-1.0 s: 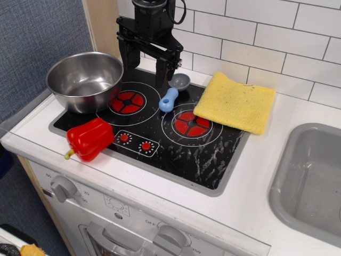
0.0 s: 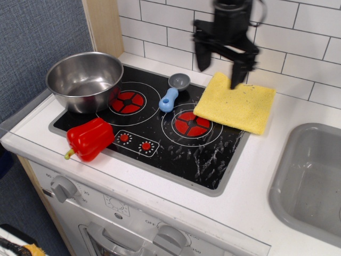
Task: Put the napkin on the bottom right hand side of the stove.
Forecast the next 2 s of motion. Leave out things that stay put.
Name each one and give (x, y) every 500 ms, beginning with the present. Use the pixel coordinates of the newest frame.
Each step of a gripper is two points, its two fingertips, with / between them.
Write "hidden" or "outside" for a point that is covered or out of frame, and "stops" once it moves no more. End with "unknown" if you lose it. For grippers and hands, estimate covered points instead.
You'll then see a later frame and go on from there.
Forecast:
yellow napkin: (236, 103) (236, 103) (235, 103) (221, 138) (207, 172)
black robot gripper: (203, 70)/(234, 89) (220, 86)/(251, 101) (213, 101)/(243, 114) (197, 134)/(226, 153) (180, 167)/(209, 193)

